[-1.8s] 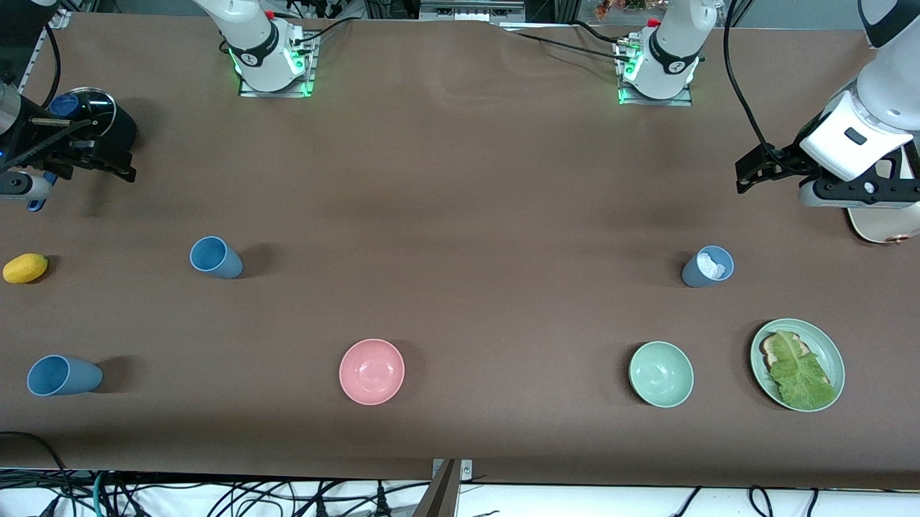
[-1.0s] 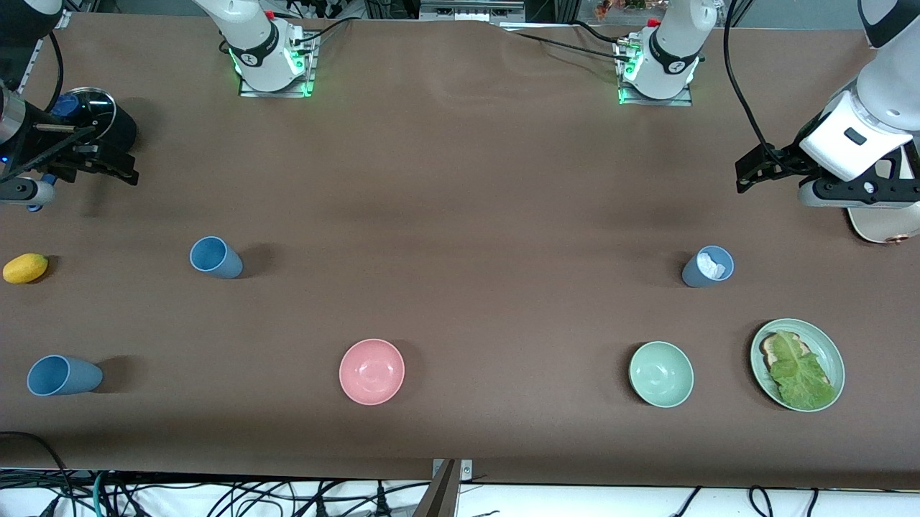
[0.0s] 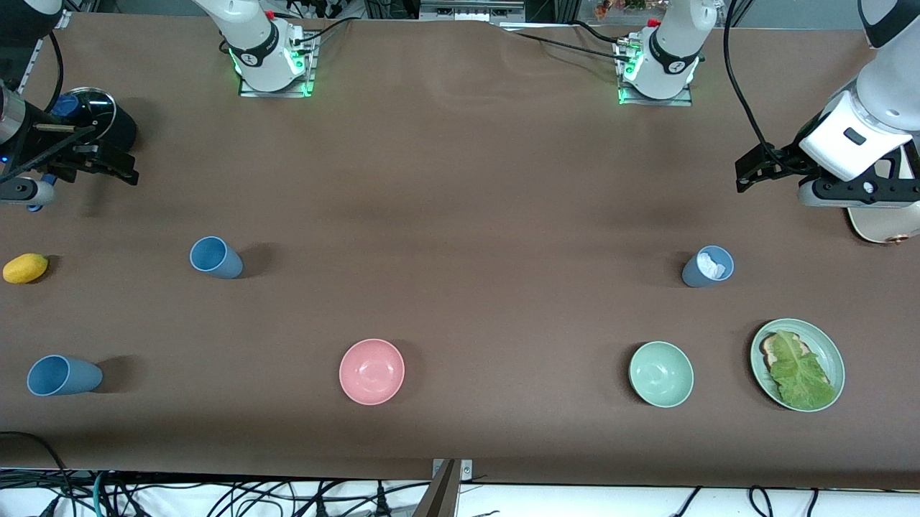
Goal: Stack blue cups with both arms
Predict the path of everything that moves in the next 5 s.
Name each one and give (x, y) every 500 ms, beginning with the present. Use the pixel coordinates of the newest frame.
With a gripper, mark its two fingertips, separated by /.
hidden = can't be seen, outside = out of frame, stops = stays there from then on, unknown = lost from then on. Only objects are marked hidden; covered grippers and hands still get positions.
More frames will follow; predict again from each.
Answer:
robot's left gripper: (741, 186)/(798, 188) (741, 186)/(798, 188) (741, 186)/(798, 188) (741, 186)/(798, 188) (741, 186)/(798, 188) (741, 186)/(798, 188) (737, 187)/(794, 188) (747, 225)/(796, 226) (725, 257)/(770, 262) (708, 262)/(747, 266) (712, 267)/(728, 269)
robot's right gripper: (76, 177)/(133, 180) (76, 177)/(133, 180) (76, 177)/(133, 180) (76, 177)/(133, 180) (77, 178)/(134, 181) (109, 200)/(160, 203) (141, 243)/(184, 247) (159, 256)/(199, 260) (171, 253)/(208, 258) (188, 252)/(202, 253) (187, 249)/(190, 249)

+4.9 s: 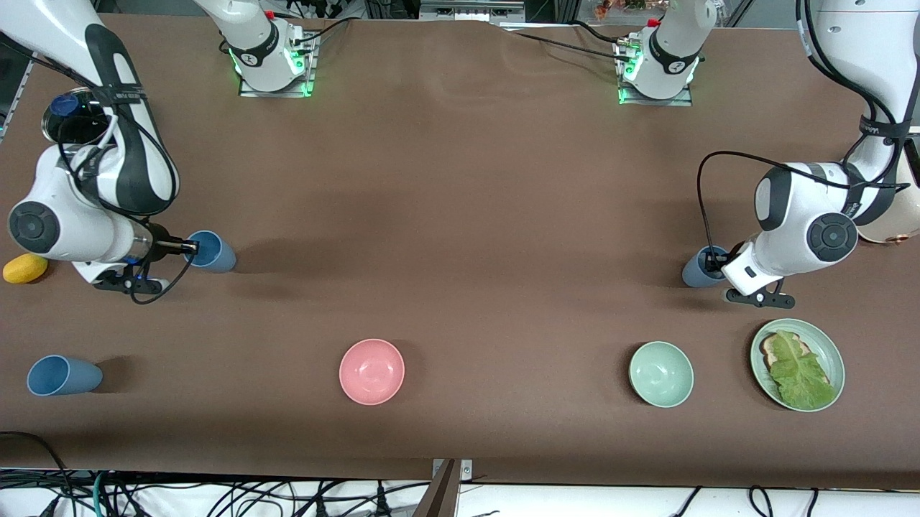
plain blue cup: (211, 251) (207, 255) (198, 261) (220, 257) (262, 249) (344, 238) (431, 244) (480, 260) (498, 260) (510, 261) (512, 265)
blue cup with white inside: (707, 267) (666, 261) (571, 254) (530, 266) (510, 276) stops
robot's left gripper: (710, 267)/(730, 269) (695, 262)/(697, 263) (585, 250)/(587, 250) (528, 265)/(530, 265) (518, 272)/(543, 268) (572, 274)/(614, 269) (649, 251)/(697, 252) (747, 209)/(802, 215) (763, 195)/(819, 201) stops
robot's right gripper: (189, 248)/(191, 249) (185, 253)/(187, 253) (173, 259)/(176, 259) (192, 258)/(195, 258) (235, 246)/(237, 246) (326, 224)/(328, 225) (426, 234)/(428, 235) (472, 248)/(474, 249) (493, 250)/(495, 251) stops

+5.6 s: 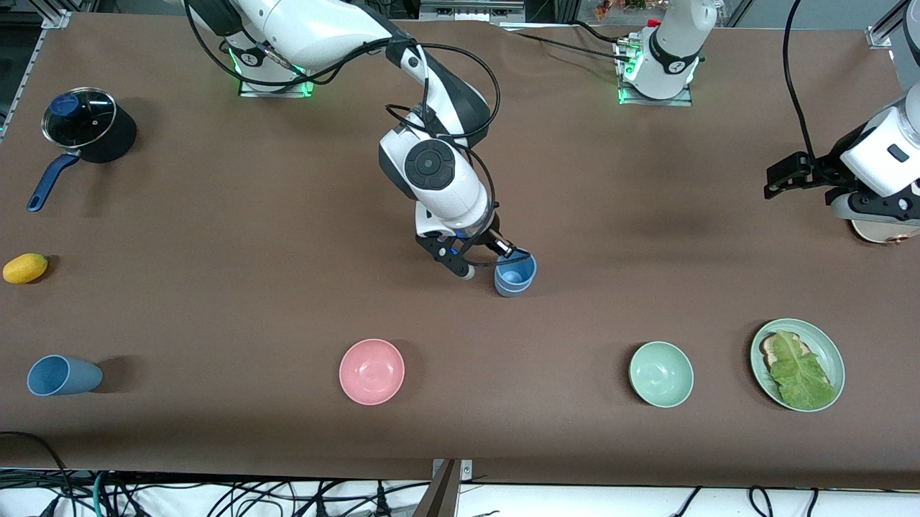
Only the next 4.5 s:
robot's right gripper: (492, 245)/(501, 252) (472, 244)/(496, 264) (354, 225)/(397, 245) (214, 239)/(261, 248) (158, 233)/(208, 238) (131, 182)/(184, 186) (98, 176)/(152, 183) stops

